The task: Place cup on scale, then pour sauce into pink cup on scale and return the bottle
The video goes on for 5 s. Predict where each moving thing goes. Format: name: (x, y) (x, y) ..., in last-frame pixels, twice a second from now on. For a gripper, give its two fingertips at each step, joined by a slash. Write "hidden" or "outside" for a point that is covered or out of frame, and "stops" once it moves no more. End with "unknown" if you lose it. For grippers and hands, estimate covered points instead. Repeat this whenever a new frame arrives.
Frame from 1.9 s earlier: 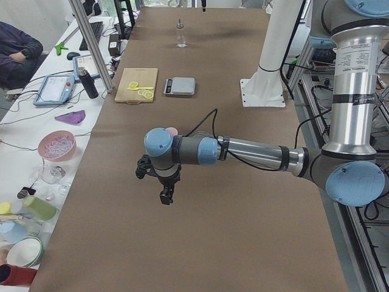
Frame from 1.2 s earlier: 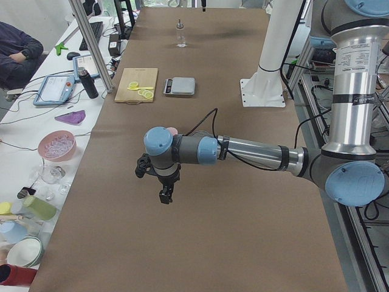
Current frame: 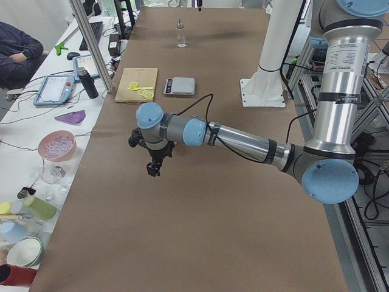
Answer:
pink cup: hidden (171, 137) (171, 137) (171, 137) (171, 137) (171, 137) (171, 137) (171, 133) (170, 115) (168, 97) (172, 85)
robot's left gripper: (159, 176)/(170, 159) (143, 160)/(157, 145) (140, 153)/(154, 139) (151, 152)/(163, 138) (161, 151)/(166, 136) (165, 149)/(168, 135) (168, 144)/(170, 137) (169, 140)/(169, 140) (165, 126)/(165, 125) (166, 101)/(166, 101) (172, 86)/(172, 85)

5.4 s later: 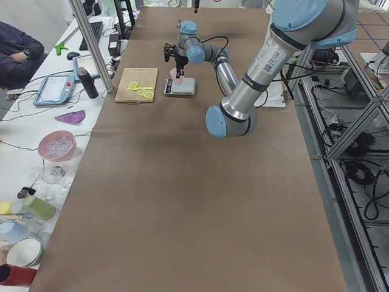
robot's left gripper: (178, 79)/(178, 78) (180, 76)/(180, 76) (180, 79)/(180, 78) (182, 79)/(182, 79) (182, 79)/(182, 79) (182, 79)/(182, 79) (182, 79)/(182, 79) (182, 79)/(182, 79) (182, 81)/(182, 77) (180, 79)/(181, 70) (169, 94)/(175, 84)

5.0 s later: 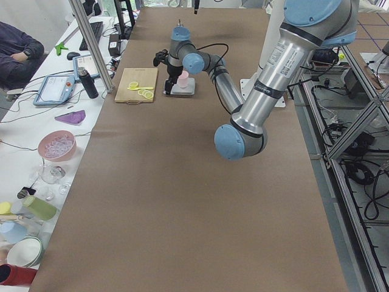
robot's left gripper: (168, 95)/(174, 85) (148, 134)/(159, 124) (142, 159)/(157, 147) (145, 164)/(159, 151) (150, 174)/(163, 160) stops
robot's right gripper: (197, 17)/(197, 13) (197, 23)/(197, 19) (195, 31)/(195, 26) (193, 36)/(192, 30) (192, 42)/(191, 36) (187, 46)/(187, 40) (186, 46)/(185, 40) (183, 48)/(183, 41) (182, 47)/(182, 41) stops

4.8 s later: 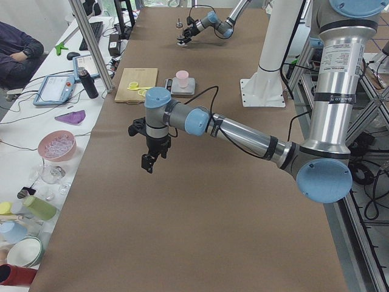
clear glass sauce bottle: (180, 34) (180, 33) (179, 32) (180, 34) (182, 41) (185, 47) (187, 48) (188, 50) (187, 50) (185, 51) (184, 51)
robot's left gripper: (150, 172)/(163, 159) (151, 175)/(164, 161) (160, 188)/(171, 171) (168, 204)/(179, 185) (172, 209)/(182, 189) (173, 211)/(182, 191) (174, 214)/(183, 194) (175, 216)/(183, 195) (176, 218)/(184, 197) (177, 221)/(185, 200) (177, 221)/(185, 200)
robot's right gripper: (181, 46)/(181, 41) (180, 44)/(180, 40) (179, 43)/(179, 39) (180, 44)/(180, 39) (182, 50)/(182, 43) (186, 58)/(186, 49) (189, 59)/(189, 50) (190, 57)/(189, 48) (188, 58)/(187, 49) (186, 56)/(185, 47) (186, 52)/(185, 44)

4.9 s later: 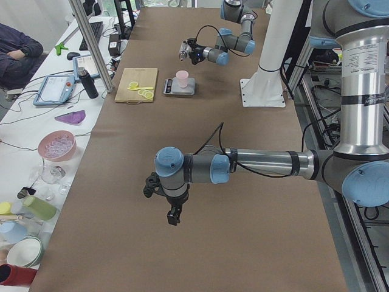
clear glass sauce bottle: (184, 51) (183, 51) (183, 51) (183, 52) (183, 52) (183, 52) (182, 51) (181, 49) (180, 44) (178, 41) (178, 40)
robot's left gripper: (177, 221)/(185, 200) (178, 221)/(185, 200) (178, 222)/(185, 201) (178, 223)/(186, 201) (178, 223)/(186, 201) (178, 222)/(185, 201) (177, 221)/(185, 200) (177, 217)/(184, 196) (176, 216)/(184, 195) (176, 215)/(184, 194) (173, 212)/(182, 191)

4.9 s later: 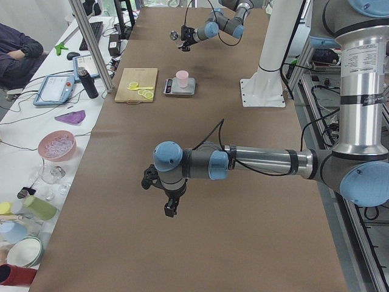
clear glass sauce bottle: (177, 40) (178, 41) (179, 42) (180, 45) (180, 47) (180, 48) stops
robot's right gripper: (180, 50)/(181, 42) (180, 54)/(180, 47) (181, 55)/(180, 49) (180, 58)/(180, 53) (181, 60)/(181, 55) (181, 60)/(181, 55) (181, 61)/(181, 55) (181, 61)/(181, 56) (182, 61)/(182, 55) (182, 61)/(182, 54) (188, 60)/(187, 53)

